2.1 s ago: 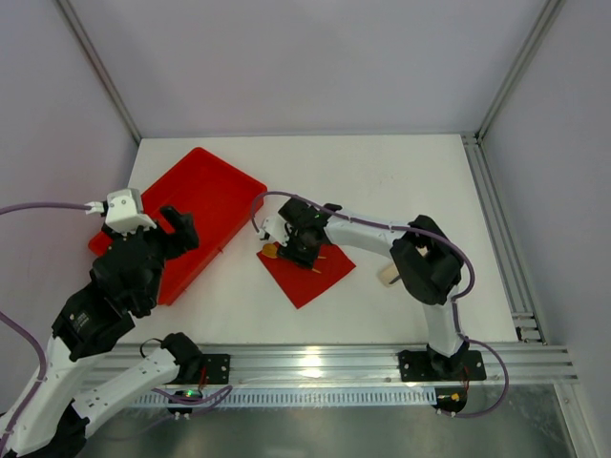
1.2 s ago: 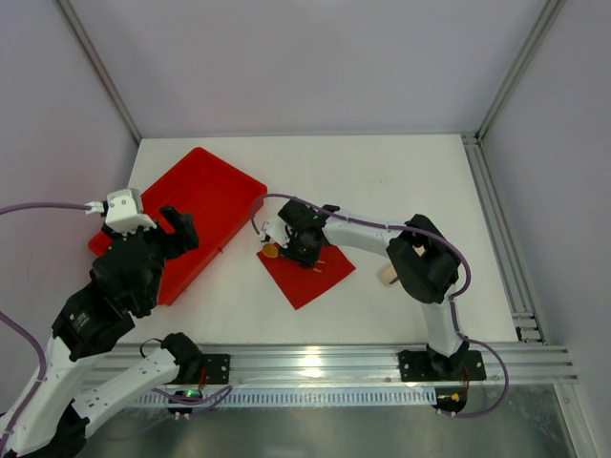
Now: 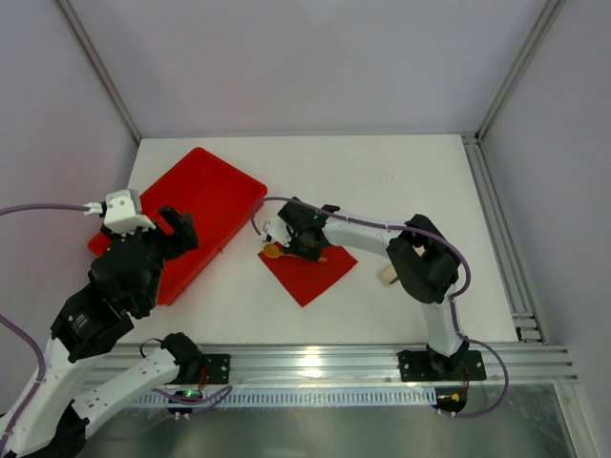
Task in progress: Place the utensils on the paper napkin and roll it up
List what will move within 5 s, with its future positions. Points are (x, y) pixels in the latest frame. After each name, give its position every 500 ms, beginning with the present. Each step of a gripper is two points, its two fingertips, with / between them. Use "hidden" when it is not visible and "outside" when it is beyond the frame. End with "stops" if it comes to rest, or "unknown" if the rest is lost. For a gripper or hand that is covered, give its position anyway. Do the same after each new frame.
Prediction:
robot's left gripper: (156, 222)/(191, 213) (156, 224)/(190, 215) (159, 236)/(193, 227) (183, 232)/(221, 225) (185, 247)/(223, 242) (189, 245)/(228, 242) stops
robot's right gripper: (309, 259)/(310, 254) (307, 256)/(312, 243) (312, 232)/(328, 218) (343, 212)/(367, 210) (388, 222)/(399, 229) (412, 246)/(415, 248) (417, 252)/(420, 255) (419, 255)/(422, 259) (418, 259)/(422, 262) stops

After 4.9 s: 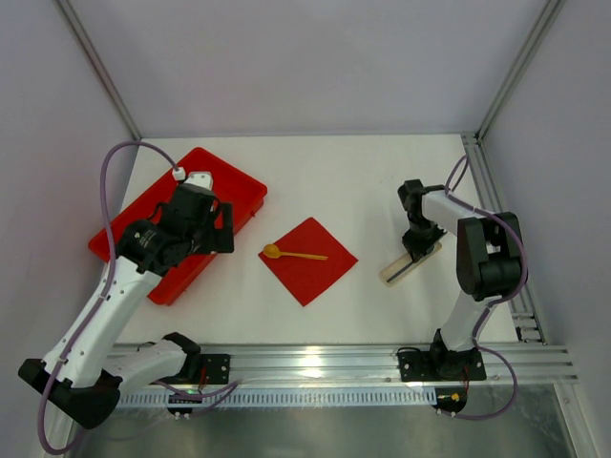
blue plastic knife: (411, 263) (406, 252) (386, 226) (336, 213) (299, 235) (288, 258) (292, 271) (290, 267) (290, 262) (290, 261) hidden
robot's left gripper: (190, 240)/(228, 240) (190, 238)/(228, 238) (188, 235)/(227, 236) (186, 226)/(225, 224) (185, 216)/(224, 214) (183, 220)/(222, 218) (177, 226)/(216, 223) stops
robot's right gripper: (417, 260)/(418, 261) (418, 254)/(419, 255) (382, 198)/(383, 198) (336, 206)/(337, 205) (291, 229)/(292, 228) (275, 254)/(275, 253) (291, 275)/(291, 274) (285, 268)/(285, 267) (285, 262)/(285, 262) stops

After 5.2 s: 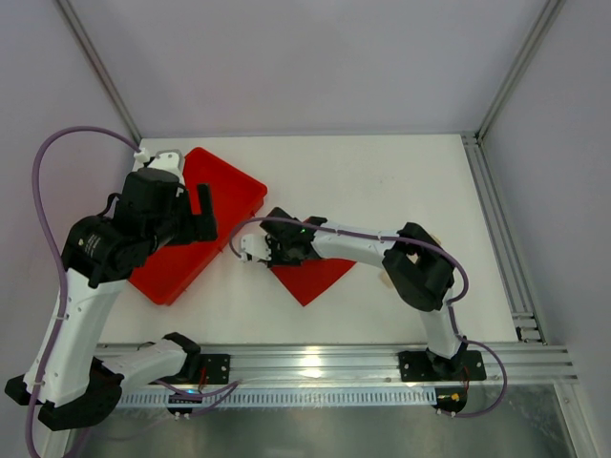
robot's right gripper: (286, 259)/(286, 258) (286, 263)/(286, 262) (287, 264)/(287, 262) (286, 263)/(286, 259) (287, 254)/(288, 247) (290, 244)/(291, 238) (286, 251)/(287, 245) (284, 254)/(285, 248) (285, 254)/(286, 249) (286, 252)/(286, 250) (284, 249)/(284, 249)

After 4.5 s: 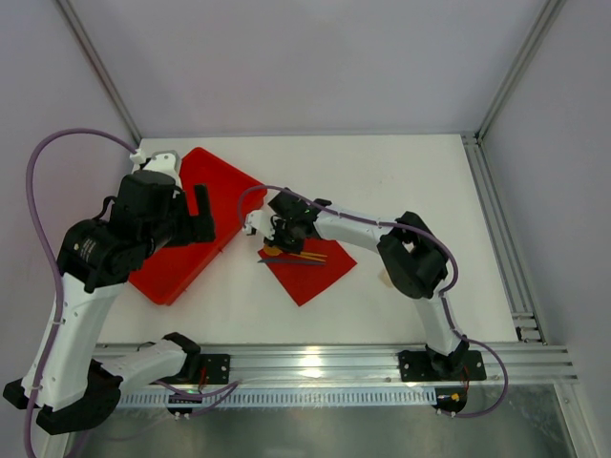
robot's left gripper: (174, 227)/(213, 224) (174, 227)/(213, 224) (174, 227)/(214, 224) (174, 227)/(214, 224) (174, 227)/(214, 224) (176, 228)/(215, 225) (186, 232)/(221, 229) (225, 232)/(249, 229) (264, 249)/(286, 246) (291, 263)/(304, 261) (307, 266)/(307, 266)
robot's right gripper: (286, 252)/(286, 250) (284, 248)/(284, 248) (285, 250)/(286, 247) (286, 249)/(286, 247) (285, 249)/(285, 248) (287, 251)/(288, 248) (296, 246)/(298, 243) (342, 219)/(343, 219) (345, 241)/(371, 245) (351, 253)/(371, 258) (351, 255)/(367, 259)

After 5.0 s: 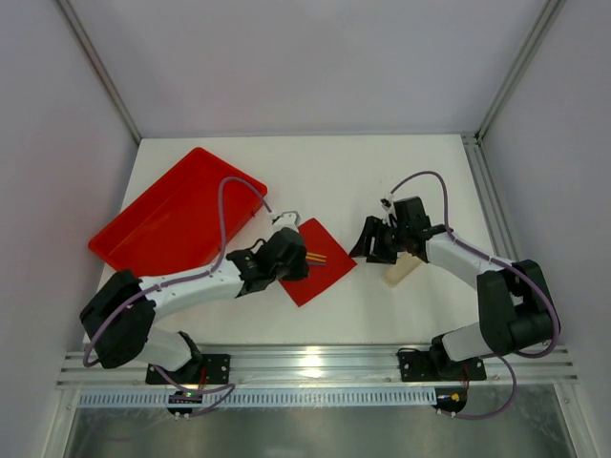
robot's left gripper: (307, 268)/(307, 268) (318, 269)/(318, 269) (324, 267)/(324, 267) (326, 273)/(326, 273) (328, 271)/(328, 271) (329, 272)/(329, 272) (329, 272)/(329, 272) (329, 272)/(329, 272) (329, 272)/(329, 272) (325, 269)/(325, 269) (313, 274)/(313, 274)
robot's right gripper: (351, 255)/(367, 259) (352, 258)/(368, 262) (353, 260)/(365, 263) (352, 262)/(364, 266) (351, 263)/(361, 266) (351, 263)/(358, 265) (345, 261)/(351, 263) (338, 264)/(343, 265) (334, 261)/(338, 262) stops

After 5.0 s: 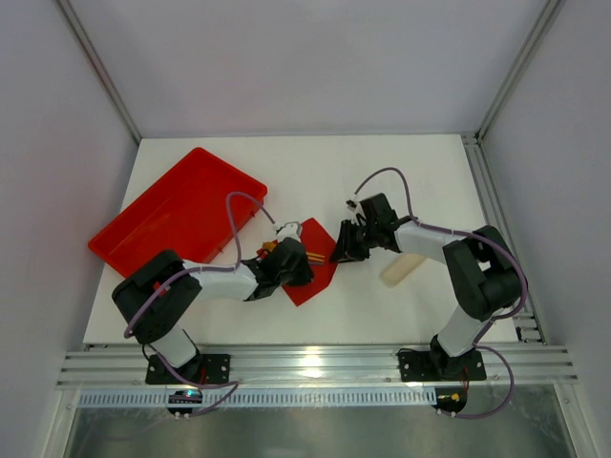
robot's left gripper: (312, 274)/(312, 274) (311, 274)/(311, 274) (311, 274)/(311, 274) (311, 274)/(311, 274) (312, 274)/(312, 274) (312, 274)/(312, 274) (309, 274)/(309, 274) (306, 274)/(306, 274) (309, 257)/(309, 257) stops
robot's right gripper: (330, 260)/(335, 261) (324, 260)/(329, 261) (319, 261)/(326, 262) (316, 261)/(327, 262) (312, 260)/(325, 261) (307, 254)/(318, 256) (307, 253)/(312, 254) (310, 257)/(311, 258) stops

